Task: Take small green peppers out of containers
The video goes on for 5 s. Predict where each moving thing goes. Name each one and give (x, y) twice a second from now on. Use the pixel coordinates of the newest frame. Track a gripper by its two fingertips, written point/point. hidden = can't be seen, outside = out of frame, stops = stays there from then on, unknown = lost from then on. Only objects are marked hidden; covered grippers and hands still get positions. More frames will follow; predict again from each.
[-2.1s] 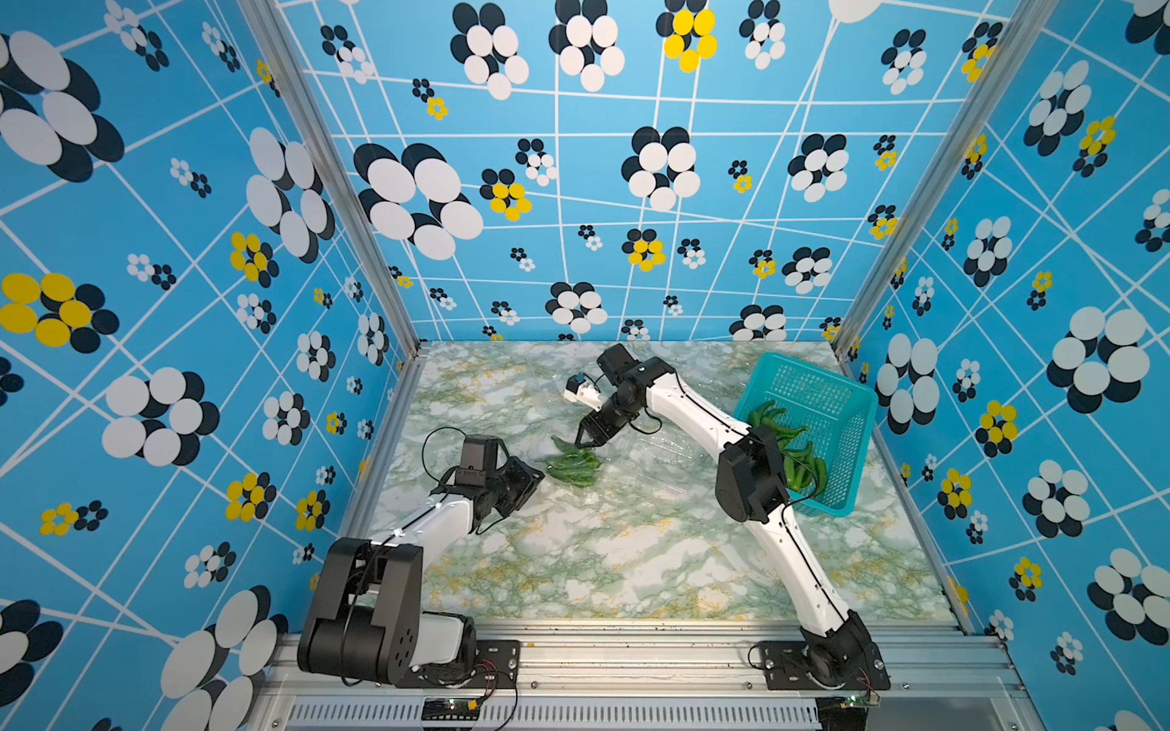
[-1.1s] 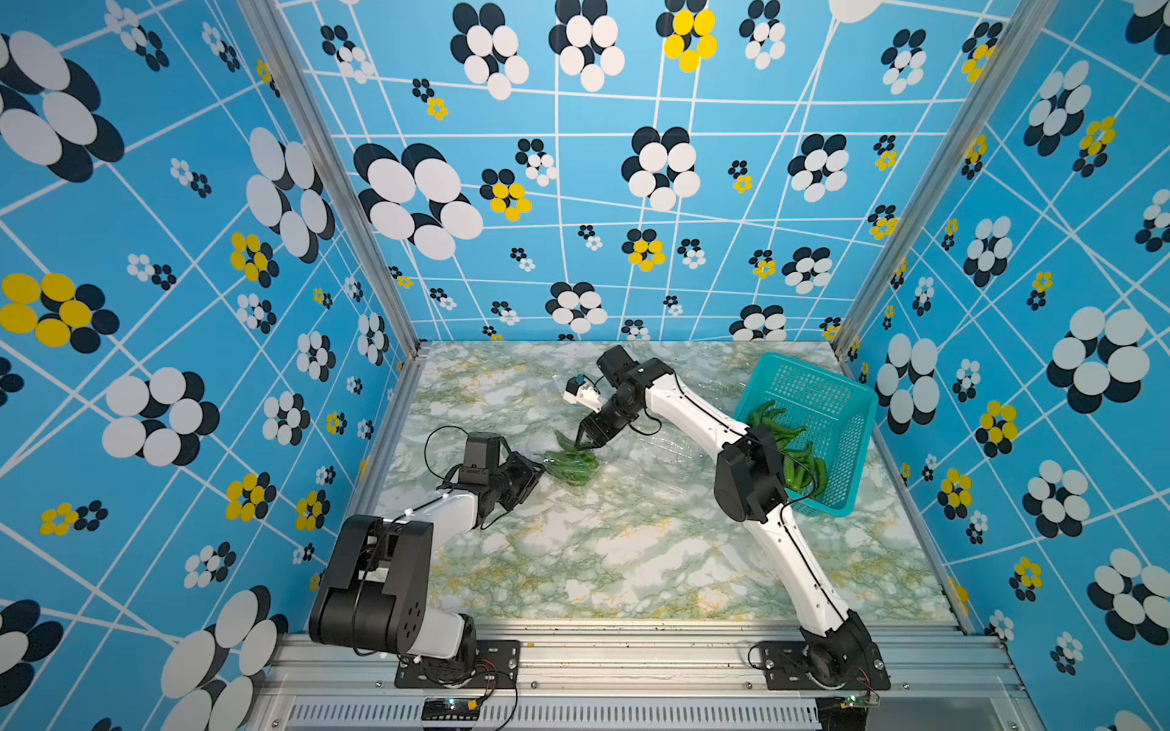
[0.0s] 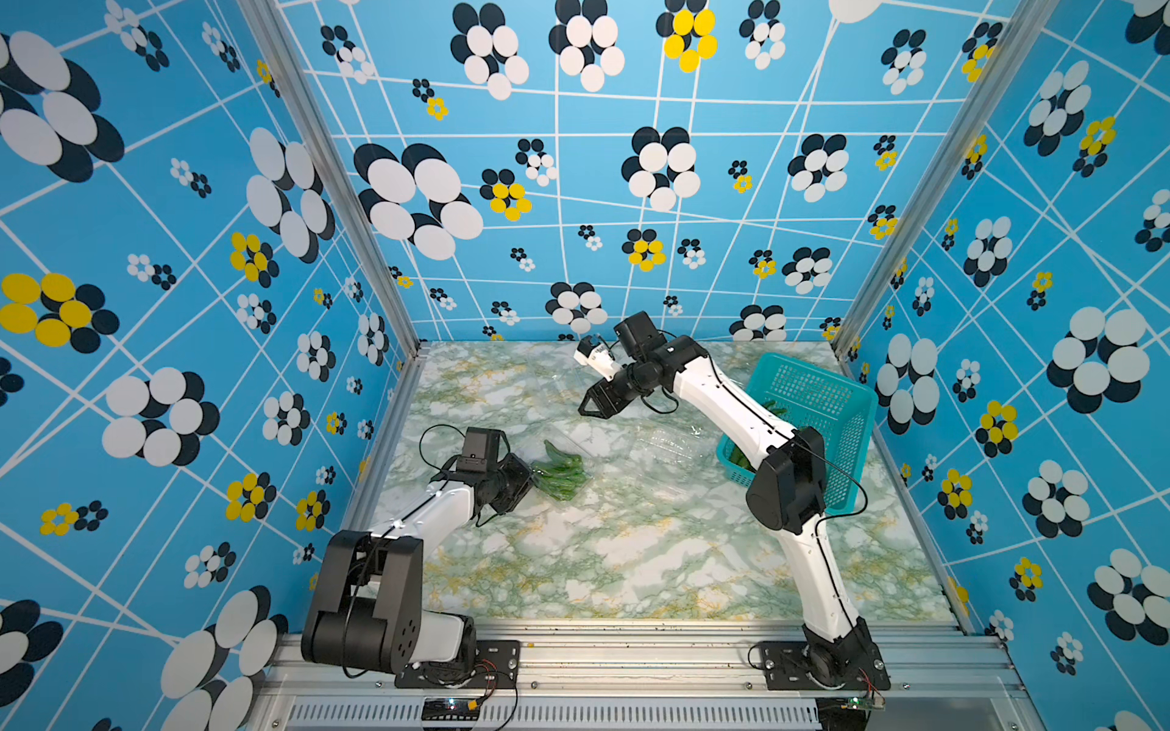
clear plastic bag: (561, 471) (559, 475) (559, 477) hidden hidden hidden hidden hidden (584, 437) (622, 435) (642, 443)
right gripper: (578, 411)/(585, 415) (552, 464)/(565, 473) (539, 482)/(556, 495) (539, 483)/(555, 495) (540, 485)/(554, 496) (542, 486)/(553, 496) (543, 481)/(552, 489) (556, 446)/(564, 453) (574, 410)/(581, 417) (601, 399)/(608, 406) (607, 387)/(617, 398)

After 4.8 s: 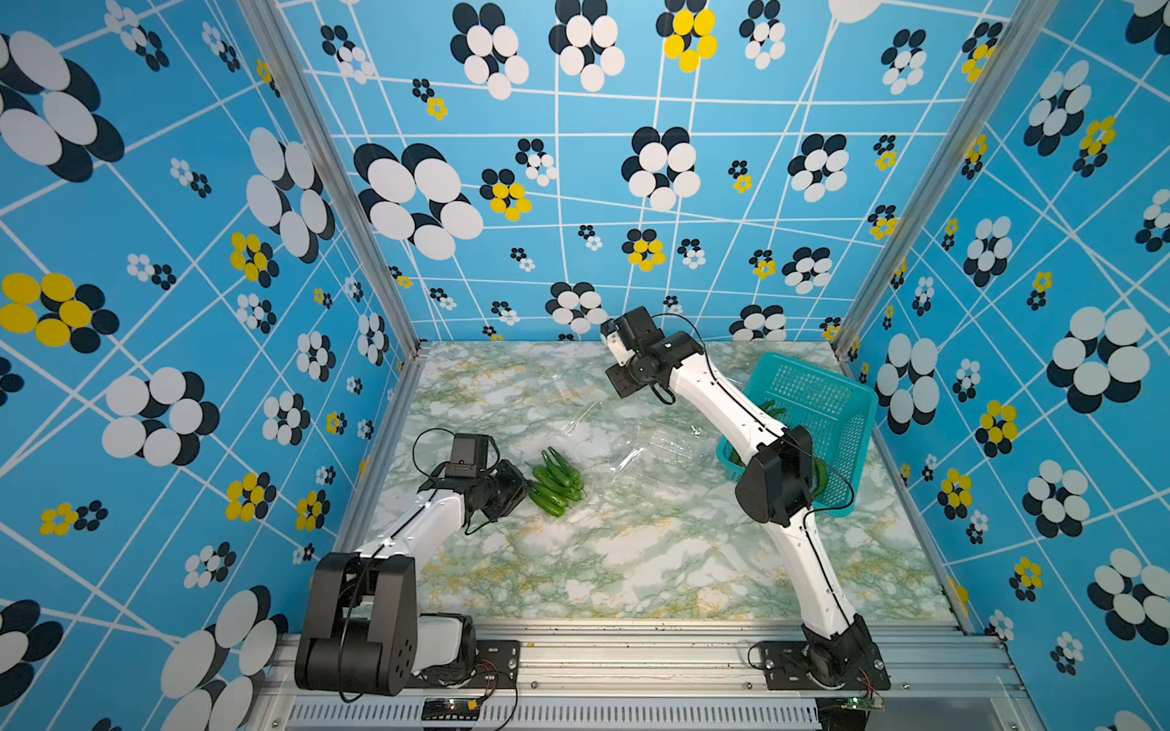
small green pepper: (561, 462) (561, 462) (551, 471) (547, 475) (547, 475) (546, 475) (546, 475) (545, 475) (567, 456) (716, 426) (756, 428)
left gripper: (528, 492)/(530, 481) (528, 492)/(530, 481) (518, 493)/(521, 481) (514, 493)/(517, 481) (514, 492)/(518, 482) (514, 493)/(519, 484) (515, 493)/(519, 484) (515, 493)/(519, 484) (534, 480)/(538, 471) (602, 430)/(605, 421) (626, 421)/(629, 412)
right gripper: (616, 389)/(623, 397) (596, 384)/(609, 400) (562, 439)/(579, 455) (542, 466)/(561, 481) (536, 470)/(555, 483) (534, 474)/(551, 484) (535, 474)/(548, 483) (536, 475)/(545, 483) (568, 448)/(575, 453) (700, 402)/(709, 407) (736, 401)/(746, 409)

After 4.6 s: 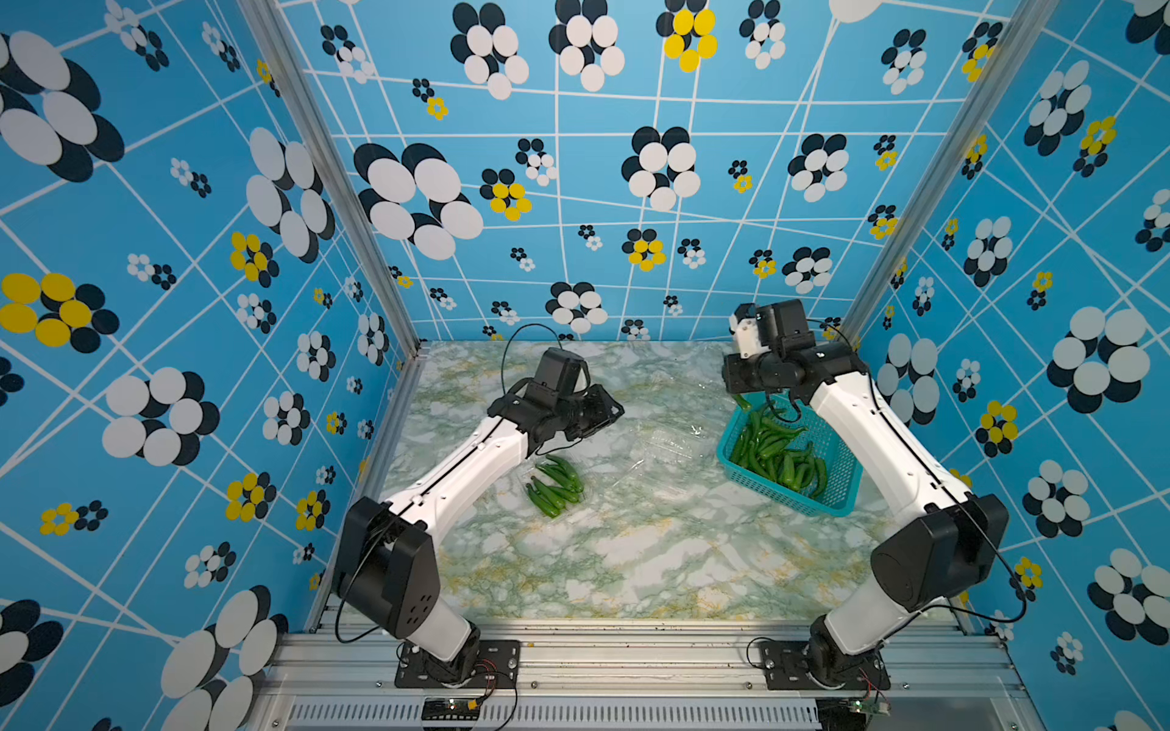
small green pepper: (755, 418) (756, 431) (757, 444) stops
small green pepper: (554, 473) (554, 473) (554, 473) (554, 473) (554, 473) (556, 473) (556, 473) (558, 453) (604, 415) (696, 400) (777, 422)
small green pepper: (565, 470) (565, 470) (565, 470) (565, 470) (565, 470) hidden hidden hidden hidden (704, 375) (791, 404)
left gripper: (620, 417)/(623, 408) (628, 423)/(631, 414) (636, 429)/(638, 420) (539, 466)/(545, 457) (536, 471)/(541, 462) (536, 473)/(541, 464) (536, 473)/(542, 464) (537, 473)/(543, 464) (556, 461)/(561, 451) (613, 443)/(616, 434) (688, 437)/(691, 428)
right gripper: (735, 389)/(744, 395) (736, 405)/(747, 414) (737, 420)/(750, 433) (589, 440)/(603, 453) (554, 470)/(572, 486) (560, 473)/(576, 488) (562, 475)/(573, 487) (566, 465)/(575, 475) (617, 427)/(625, 435) (708, 400)/(716, 408) (785, 416)/(794, 421)

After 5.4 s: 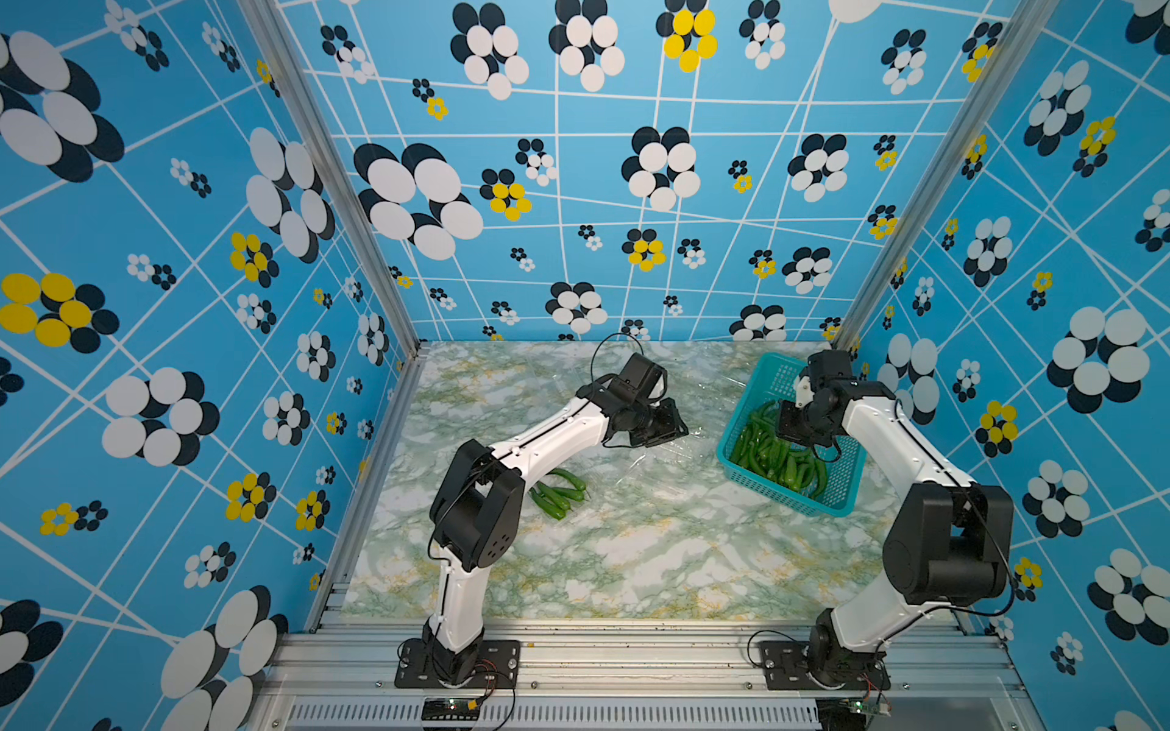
small green pepper: (548, 503) (548, 503) (548, 503) (548, 503) (548, 503) (548, 503) (548, 504) (550, 499) (560, 462) (664, 425) (742, 417)
small green pepper: (554, 495) (554, 495) (554, 495) (554, 495) (554, 495) (554, 495) (554, 497) (554, 497) hidden (750, 375) (756, 388)
left gripper: (686, 435)/(687, 426) (642, 431)/(643, 422) (585, 452)/(588, 443) (534, 473)/(538, 463) (526, 492)/(530, 483) (523, 495)/(526, 486) (521, 497)/(526, 488) (521, 496)/(527, 487) (524, 489)/(528, 478) (585, 448)/(589, 439) (636, 426)/(639, 417)
right gripper: (779, 433)/(792, 442) (768, 429)/(784, 442) (661, 446)/(677, 461) (566, 462)/(583, 478) (549, 475)/(567, 489) (540, 483)/(557, 497) (542, 490)/(555, 500) (547, 490)/(556, 497) (563, 464)/(572, 472) (674, 421)/(683, 430) (753, 406)/(763, 415)

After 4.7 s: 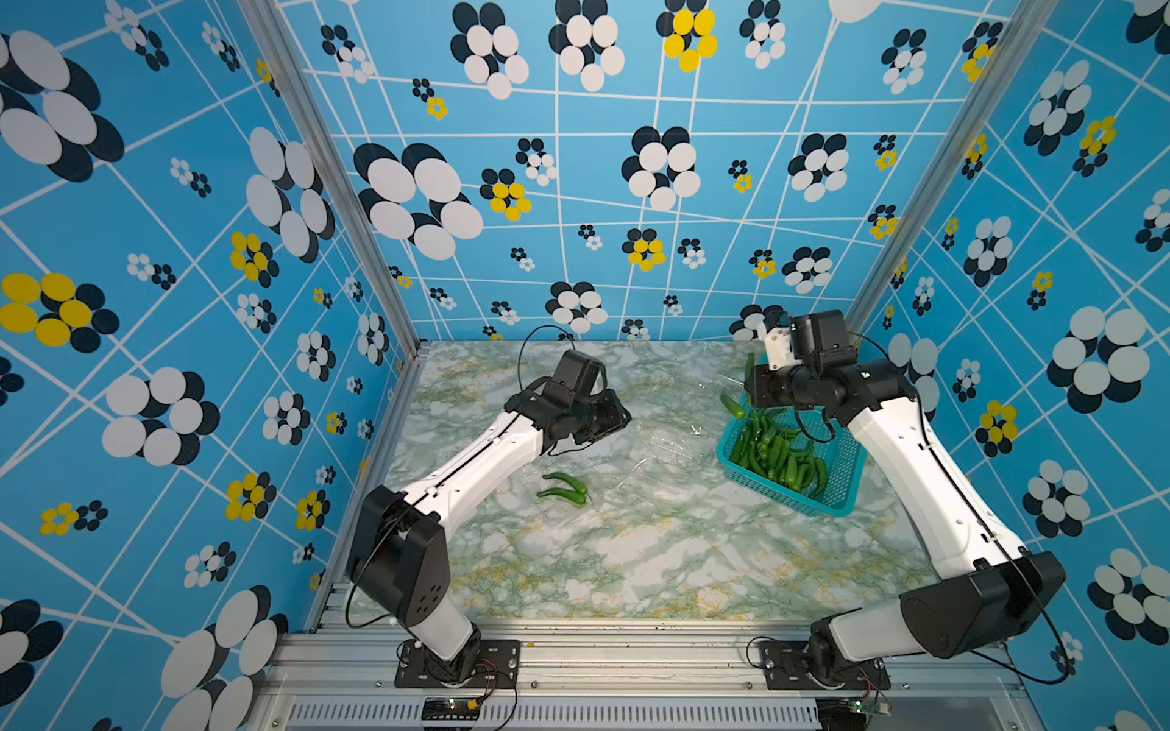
small green pepper: (735, 408) (749, 425) (762, 443) (766, 452) stops
small green pepper: (750, 375) (762, 400) (774, 425) (779, 446) stops
left gripper: (627, 422)/(631, 413) (644, 430)/(646, 421) (661, 437)/(661, 428) (651, 436)/(652, 427) (582, 450)/(586, 439) (529, 481)/(532, 470) (522, 489)/(525, 478) stops
right gripper: (748, 397)/(757, 406) (757, 413)/(768, 422) (766, 430)/(780, 439) (775, 433)/(791, 445) (718, 428)/(732, 444) (613, 451)/(629, 465) (567, 471)/(585, 487) (555, 483)/(573, 499) (553, 488)/(570, 503) stops

